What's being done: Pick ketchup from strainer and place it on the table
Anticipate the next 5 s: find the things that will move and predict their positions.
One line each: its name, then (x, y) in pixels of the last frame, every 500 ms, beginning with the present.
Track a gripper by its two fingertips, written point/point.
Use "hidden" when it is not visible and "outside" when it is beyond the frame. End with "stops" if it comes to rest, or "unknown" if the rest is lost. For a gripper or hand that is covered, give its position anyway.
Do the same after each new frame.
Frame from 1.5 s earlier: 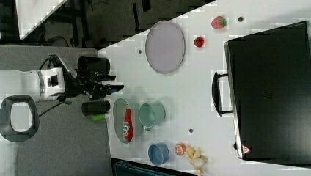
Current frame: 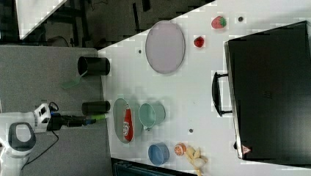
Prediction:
red ketchup bottle: (128, 124) (128, 124) (128, 124) (128, 123) (128, 122) (121, 123) (105, 121) (95, 110) (106, 96) (130, 87) (150, 86)
black robot gripper: (96, 121)/(91, 118) (105, 121)/(101, 119) (113, 121)/(110, 119) (121, 122)/(118, 120) (128, 123)/(125, 121) (127, 126)/(123, 124) (111, 124)/(108, 121) (102, 113)/(99, 110) (113, 100)/(110, 98) (138, 90)/(133, 89) (157, 88)/(152, 87)

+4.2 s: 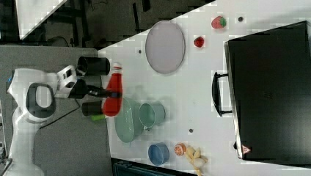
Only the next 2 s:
red ketchup bottle: (114, 91) (137, 85) (154, 89) (168, 97) (180, 104)
black robot gripper: (121, 95)/(117, 94) (145, 88)/(141, 87) (160, 89)/(156, 88) (172, 94)/(168, 93) (181, 98)/(177, 97)

